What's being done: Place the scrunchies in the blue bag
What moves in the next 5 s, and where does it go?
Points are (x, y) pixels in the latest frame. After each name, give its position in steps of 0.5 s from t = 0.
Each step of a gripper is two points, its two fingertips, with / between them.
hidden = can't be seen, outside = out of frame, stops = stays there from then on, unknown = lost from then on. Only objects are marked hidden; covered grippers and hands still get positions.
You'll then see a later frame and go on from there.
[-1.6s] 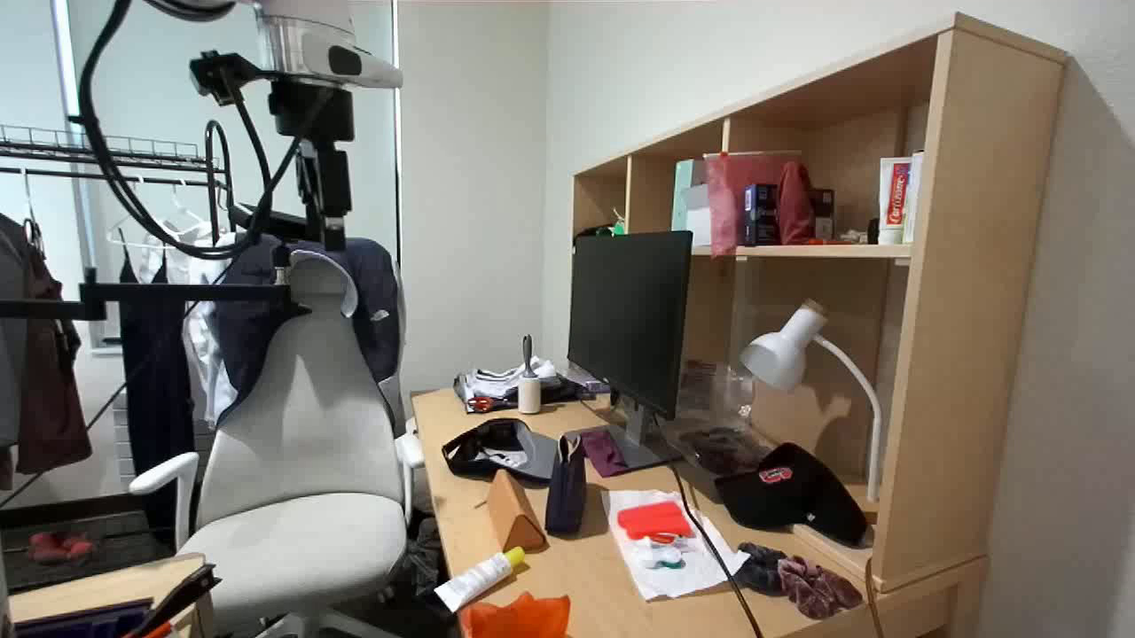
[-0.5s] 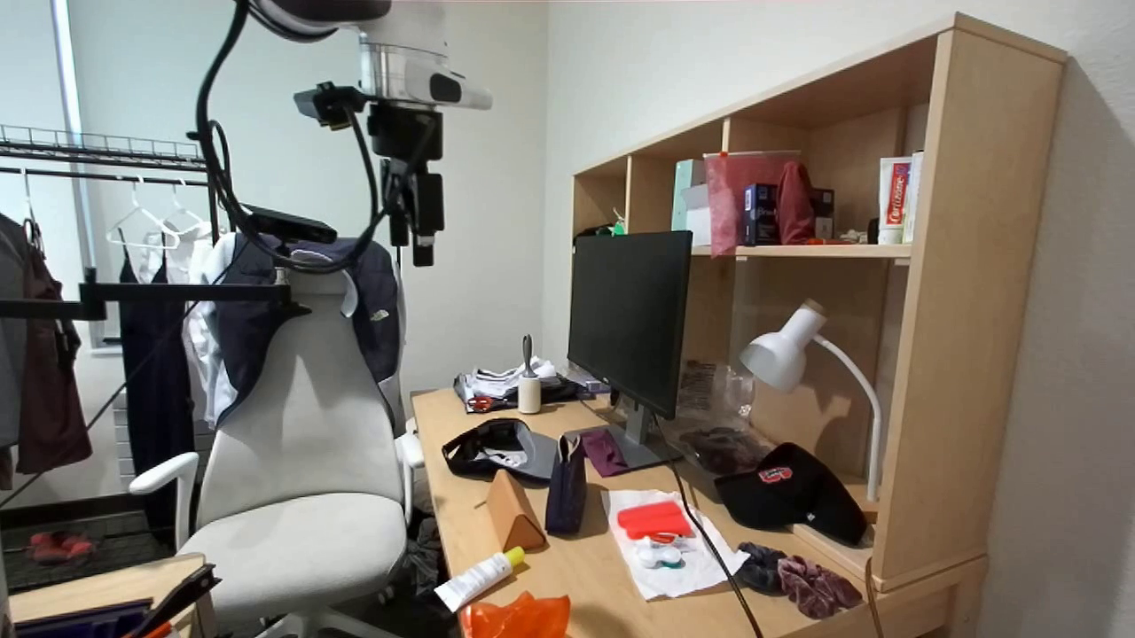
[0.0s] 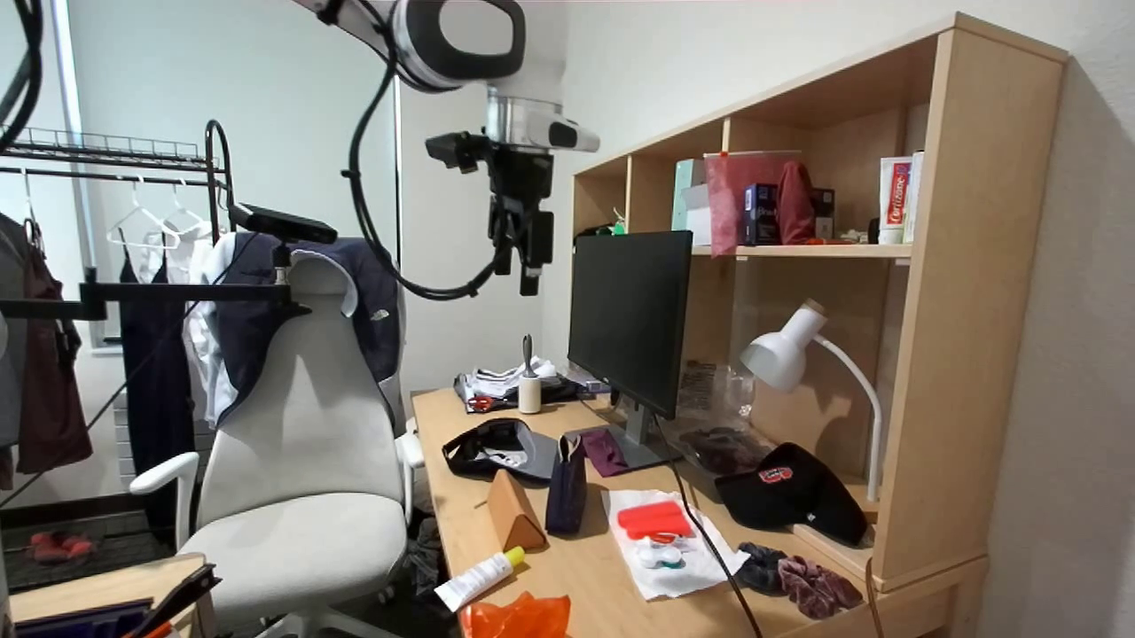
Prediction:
gripper: (526, 294)/(503, 276) (558, 325)/(537, 304) (570, 332)/(549, 310) (623, 392)/(606, 363) (670, 444)/(660, 410) (673, 443)/(663, 410) (699, 484)/(689, 453) (709, 500)/(694, 469) (765, 493)/(744, 461) (812, 546)/(784, 508) (814, 573)/(786, 532)

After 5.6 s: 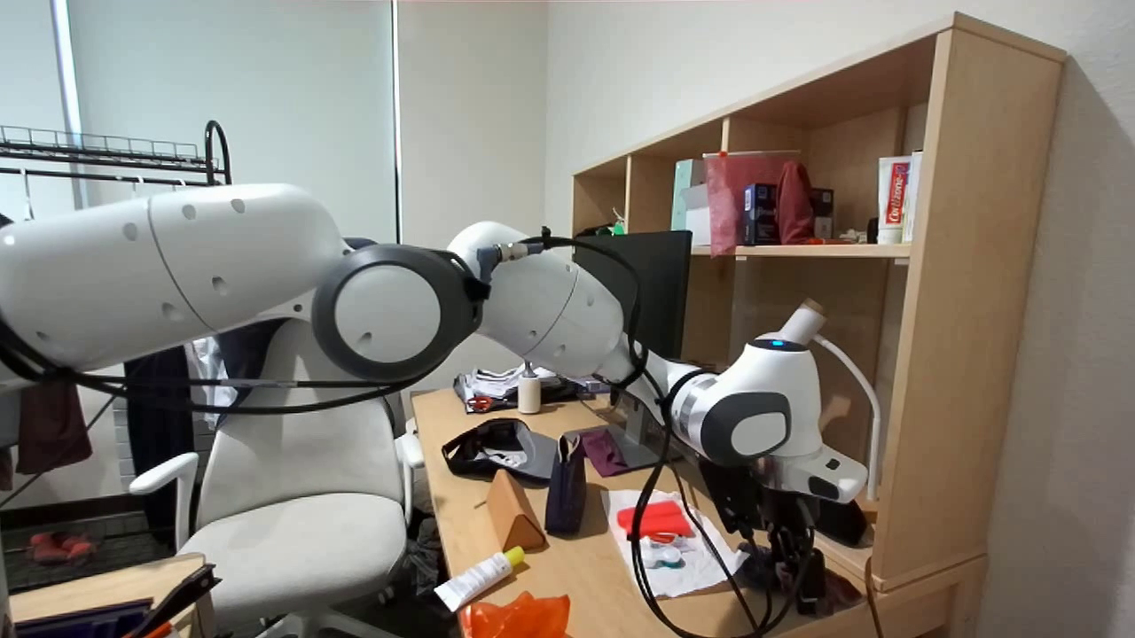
mauve scrunchie: (818, 587) (818, 586) (818, 585) (827, 546) (818, 509) (784, 496) (714, 475) (700, 470) (667, 450) (627, 426) (587, 402)
dark gray scrunchie: (761, 569) (761, 570) (761, 571) (783, 551) (780, 527) (746, 516) (679, 497) (664, 494) (634, 474) (598, 449) (562, 424)
gripper: (806, 611)/(782, 567) (793, 603)/(782, 581) (786, 587)/(785, 585) (808, 540)/(805, 536) (804, 499)/(801, 494) (770, 493)/(766, 489) (697, 471)/(693, 468) (681, 467)/(677, 464) (661, 458)/(658, 455) (609, 425)/(605, 423) (574, 397)/(570, 396)

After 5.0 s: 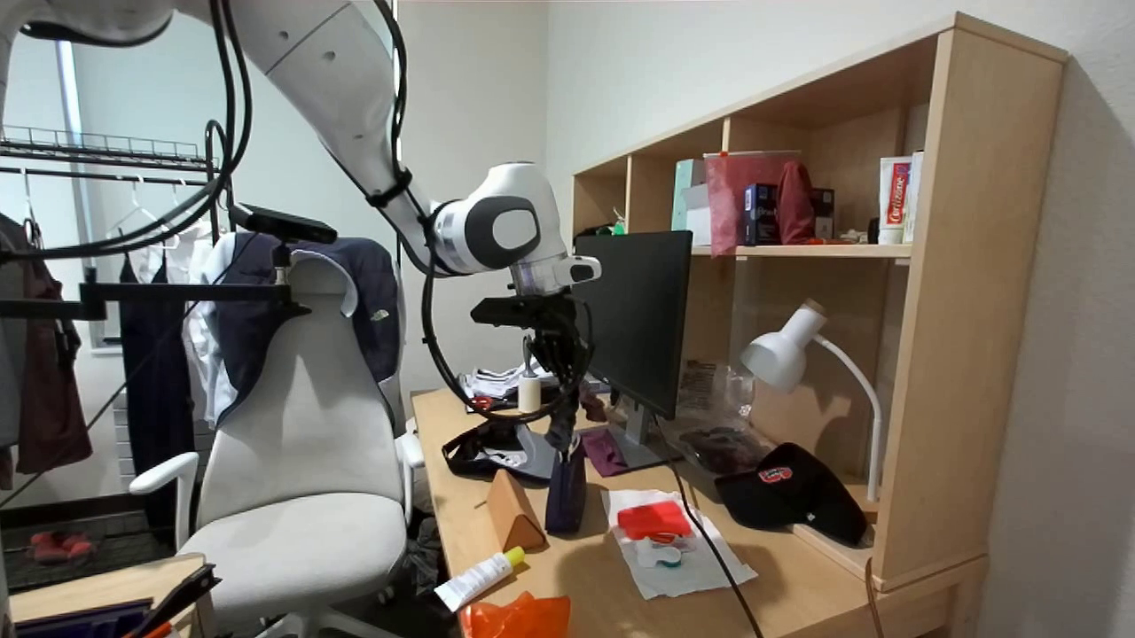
mauve scrunchie: (587, 402) (583, 396) (579, 392) (580, 401) (589, 396) (591, 413) (594, 416) (592, 418) (581, 426) (557, 445) (554, 445)
dark gray scrunchie: (562, 424) (560, 418) (559, 415) (562, 424) (571, 424) (571, 438) (575, 440) (573, 441) (564, 448) (542, 463) (540, 463)
gripper: (574, 397)/(570, 396) (562, 381)/(558, 381) (566, 390)/(562, 390) (568, 403)/(564, 403) (578, 391)/(574, 391) (577, 412)/(573, 411) (586, 415)/(578, 415) (586, 411)/(582, 411) (573, 425)/(569, 425) (548, 449)/(544, 449) (543, 449)/(539, 448)

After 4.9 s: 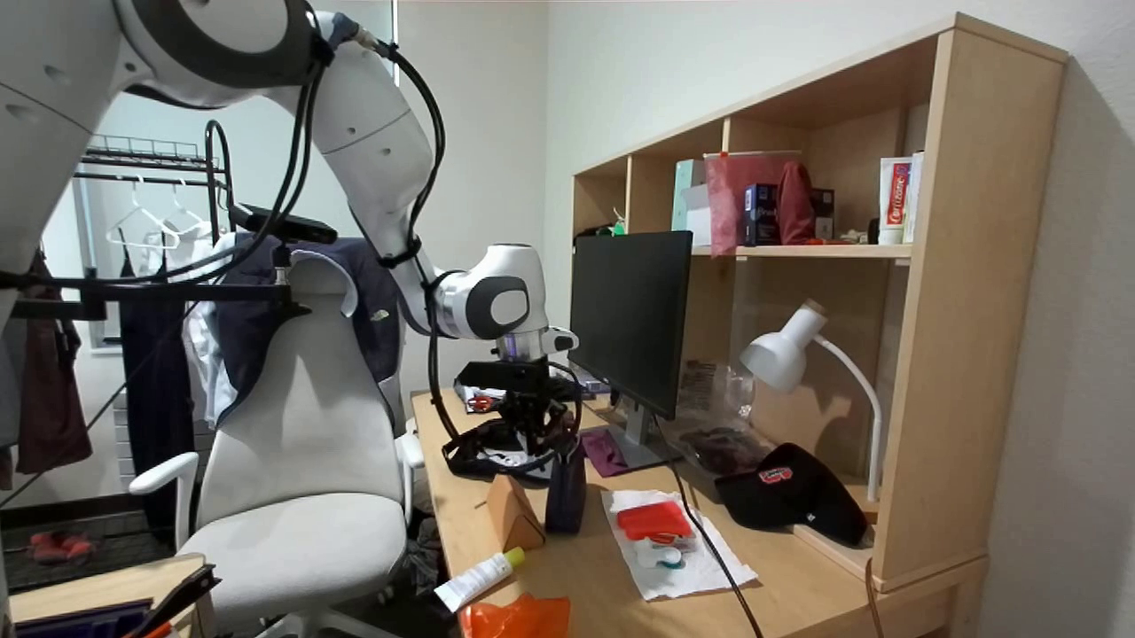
mauve scrunchie: (550, 448) (564, 435) (572, 441) (577, 442) (583, 435) (585, 444) (587, 450) (600, 462) (590, 472) (573, 464) (566, 462)
dark gray scrunchie: (536, 466) (553, 454) (560, 462) (565, 466) (570, 460) (571, 471) (571, 475) hidden hidden hidden hidden
gripper: (538, 454)/(534, 453) (559, 434)/(554, 434) (558, 455)/(554, 454) (565, 452)/(561, 451) (575, 437)/(571, 436) (577, 449)/(573, 448) (577, 455)/(573, 454) (601, 478)/(597, 477) (587, 485)/(582, 484) (563, 477)/(559, 476) (543, 487)/(539, 486)

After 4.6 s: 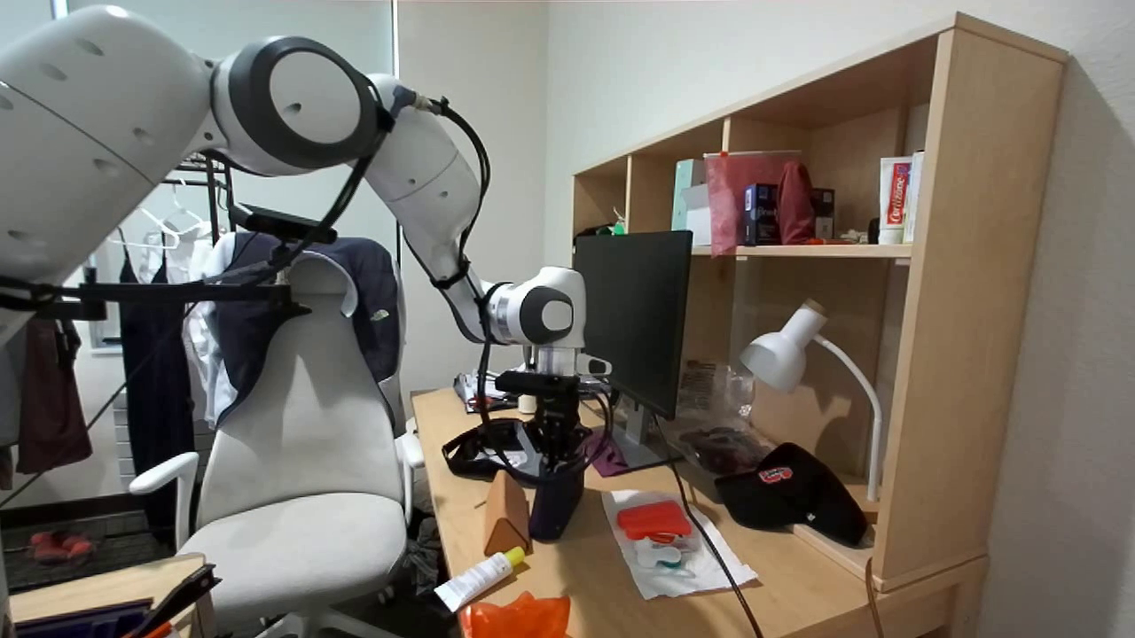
gripper: (558, 480)/(554, 479) (543, 487)/(539, 486) (546, 483)/(542, 481) (541, 480)/(537, 479) (547, 481)/(543, 480) (568, 476)/(558, 473) (583, 471)/(557, 466) (573, 466)/(568, 465) (582, 451)/(579, 451) stops

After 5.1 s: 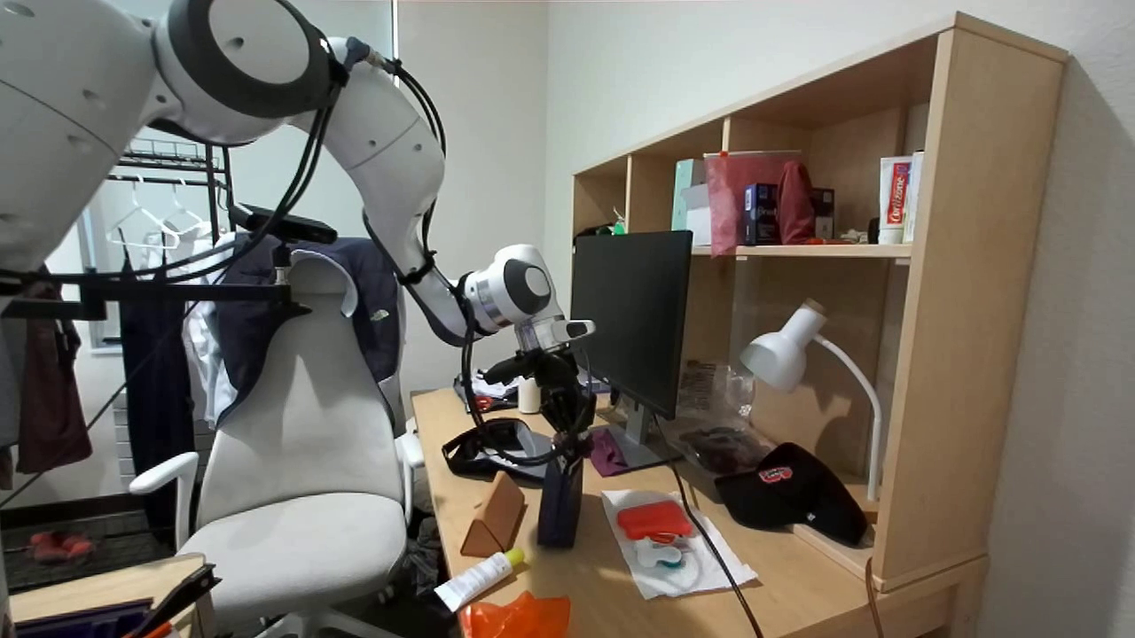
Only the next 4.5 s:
gripper: (585, 454)/(583, 454) (575, 464)/(573, 465) (564, 464)/(561, 465) (574, 462)/(559, 465) (588, 435)/(557, 441) (593, 421)/(559, 427) (581, 421)/(547, 420) (595, 400)/(561, 403) (601, 366)/(570, 370) (595, 379)/(565, 370)

